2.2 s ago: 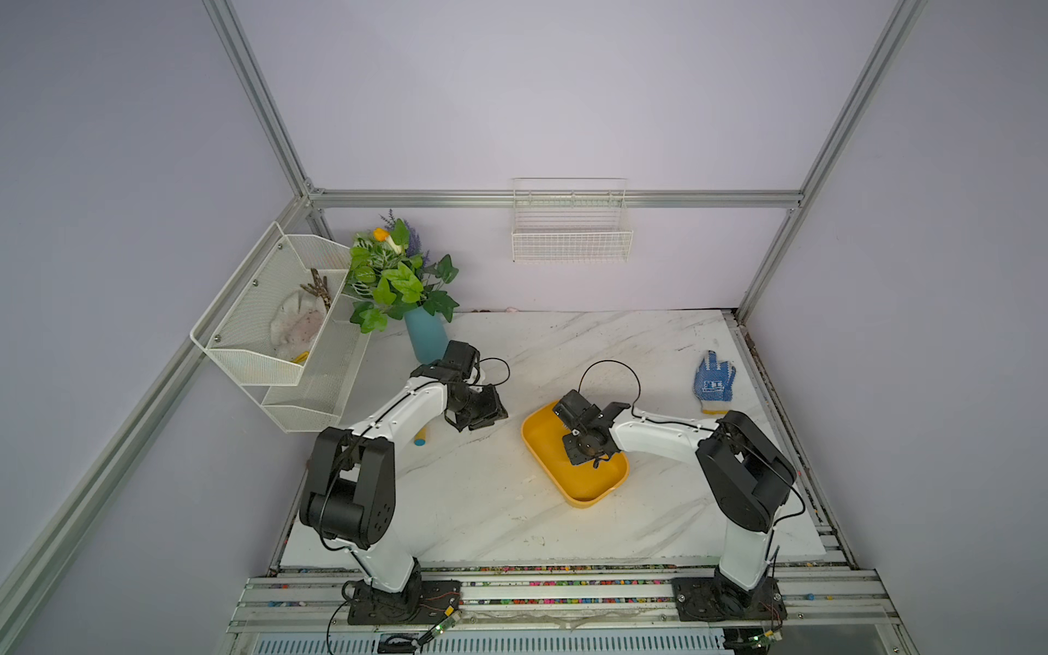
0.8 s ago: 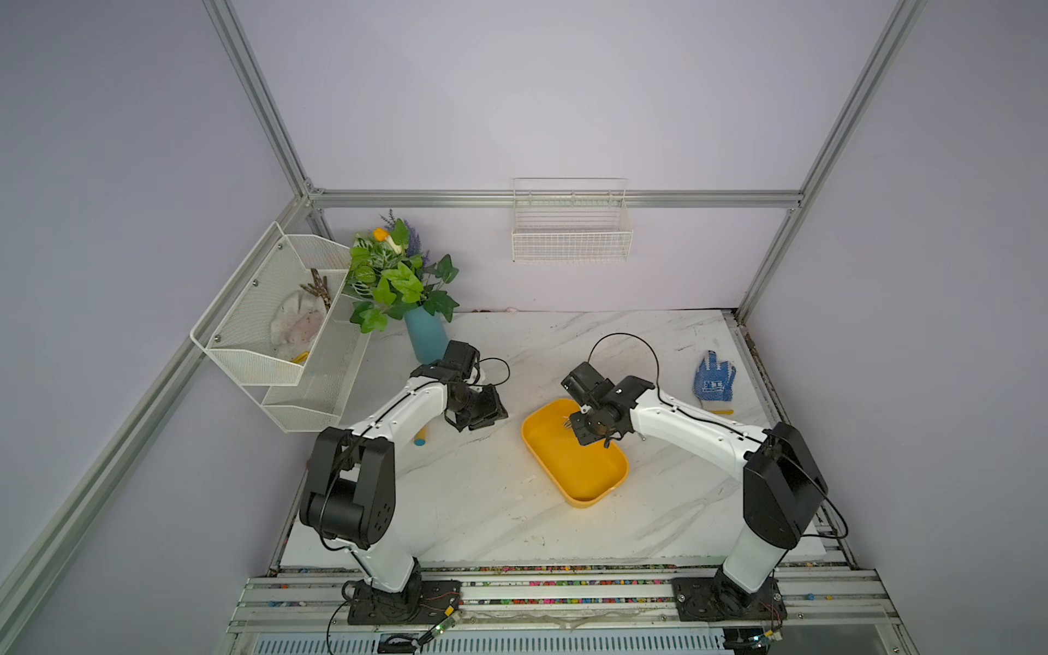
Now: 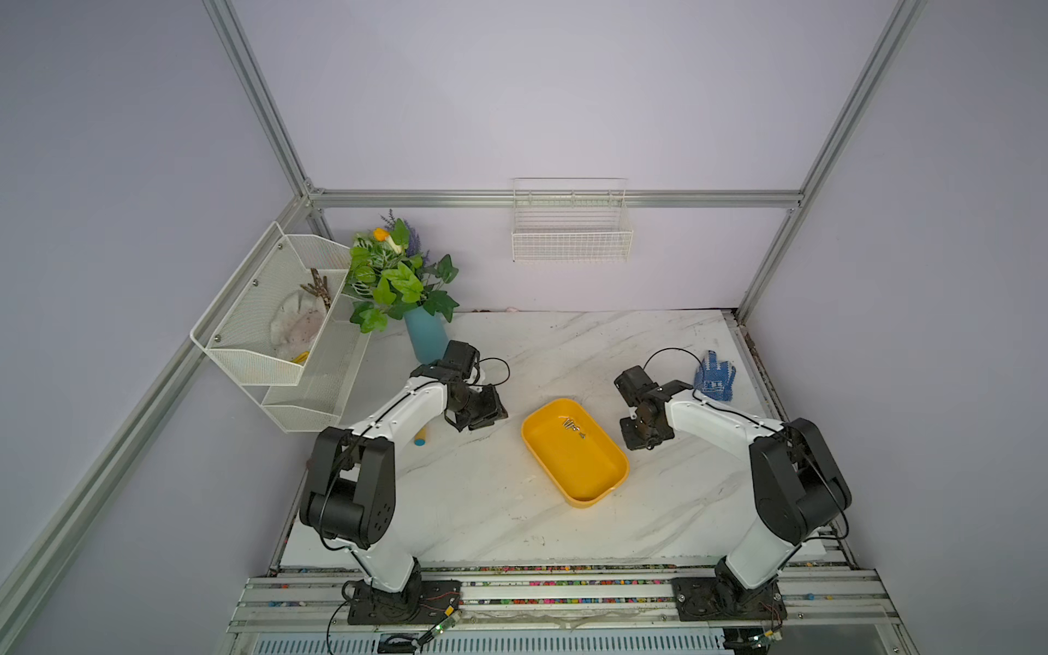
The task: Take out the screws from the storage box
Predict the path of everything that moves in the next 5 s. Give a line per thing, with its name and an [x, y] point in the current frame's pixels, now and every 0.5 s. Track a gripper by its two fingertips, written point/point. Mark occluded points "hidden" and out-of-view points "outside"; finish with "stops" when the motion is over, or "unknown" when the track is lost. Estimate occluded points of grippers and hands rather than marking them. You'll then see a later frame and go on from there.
robot's left gripper: [494, 421]/[507, 415] [494, 422]/[507, 415] [494, 422]/[507, 415] [494, 422]/[507, 415] [501, 412]/[517, 404] [506, 389]/[522, 383] stops
robot's right gripper: [640, 440]/[643, 439] [635, 442]/[638, 441] [633, 443]/[641, 442] [614, 409]/[625, 406] [576, 434]/[589, 425] [572, 443]/[584, 433] [572, 445]/[584, 433] [572, 446]/[584, 434] [569, 444]/[579, 435] stops

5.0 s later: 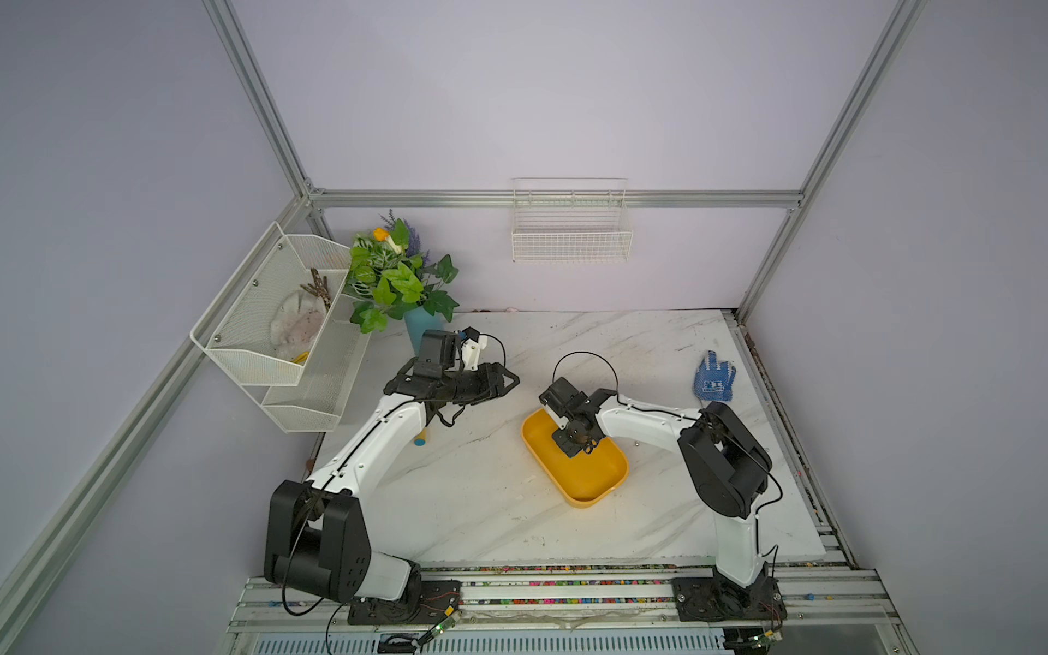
robot's right gripper: [570, 442]/[573, 439] [572, 438]/[572, 438] [577, 439]/[578, 439] [604, 409]/[604, 409] [623, 424]/[623, 423] [572, 436]/[581, 432] [570, 437]/[583, 431] [566, 433]/[580, 427] [566, 432]/[578, 426] stops

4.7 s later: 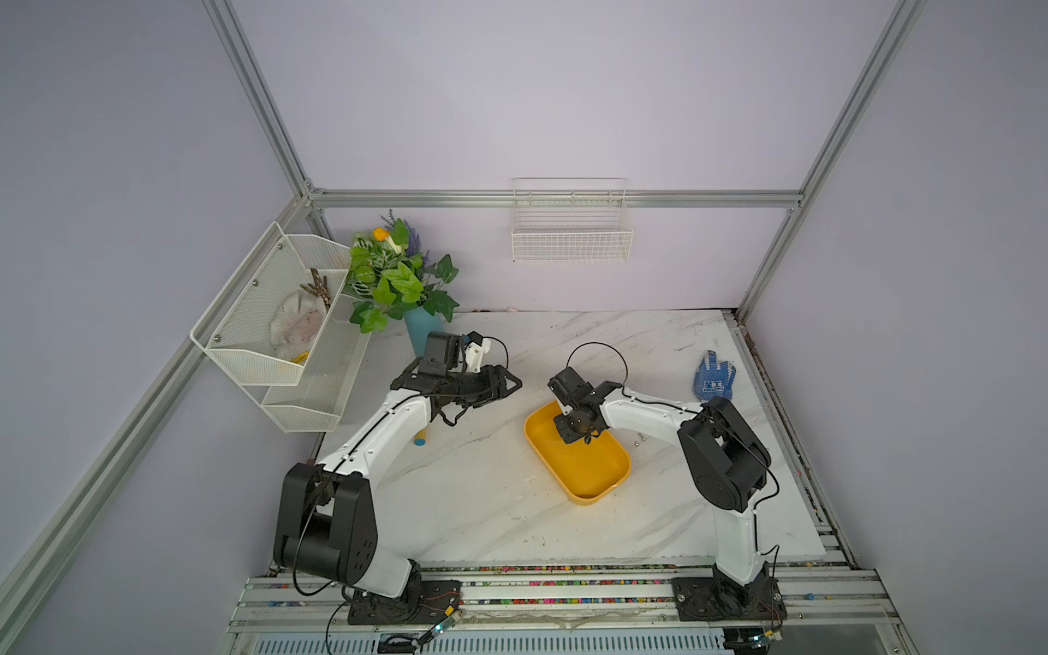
robot's right gripper: [569, 430]/[573, 428] [569, 428]/[571, 427] [571, 428]/[571, 428] [573, 426]/[574, 425] [574, 426]/[575, 426] [598, 412]/[599, 411] [626, 426]/[626, 426] [623, 441]/[624, 441] [621, 443]/[630, 442] [615, 425]/[625, 425] [562, 422]/[574, 419]

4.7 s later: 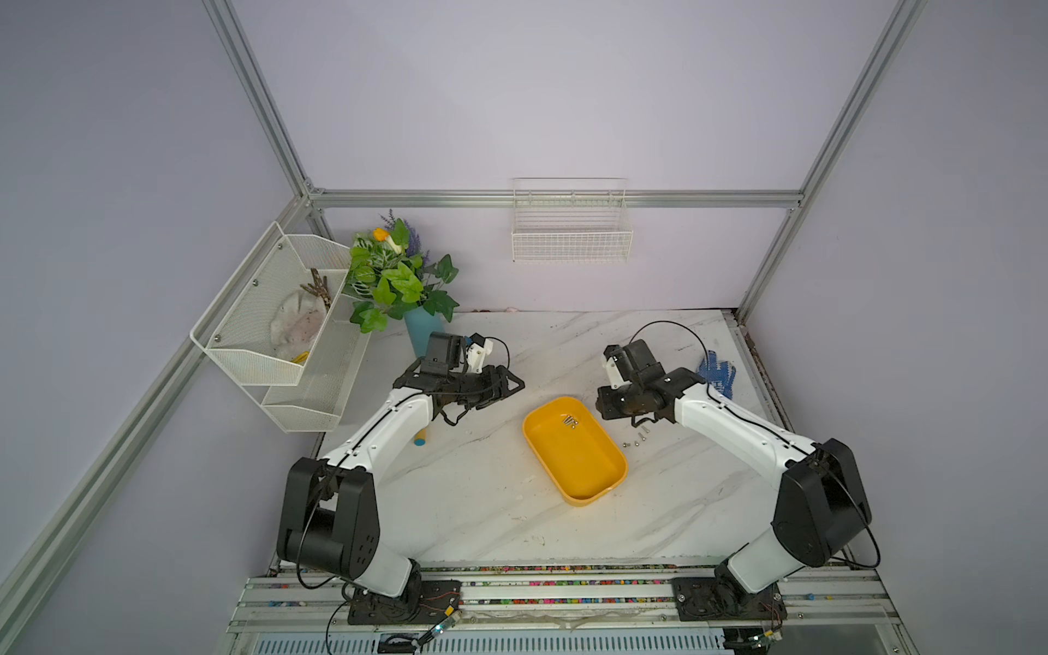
small silver screw: [571, 424] hidden hidden hidden hidden hidden hidden hidden hidden hidden [626, 431]
robot's right gripper: [595, 407]/[604, 405] [564, 426]/[578, 422] [565, 429]/[577, 424] [568, 429]/[576, 426] [568, 428]/[575, 425] [570, 426]/[573, 425] [576, 422]/[578, 422] [598, 421]/[601, 420] [628, 424]/[630, 424] [622, 432]/[629, 431] [607, 409]/[619, 408]

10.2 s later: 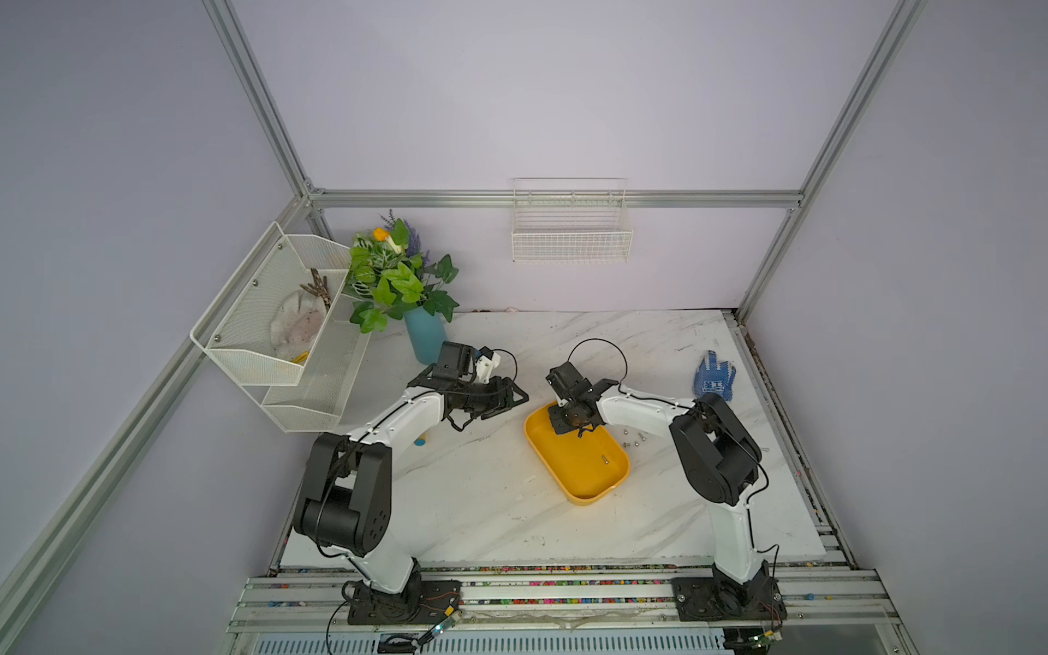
robot's right gripper: [557, 423]/[566, 420] [560, 424]/[570, 420] [563, 426]/[570, 423] [564, 427]/[571, 424] [564, 430]/[571, 427] [565, 429]/[571, 427] [569, 427]/[571, 426] [572, 424]/[574, 423] [590, 401]/[591, 400] [624, 418]/[625, 418] [625, 424]/[626, 424]

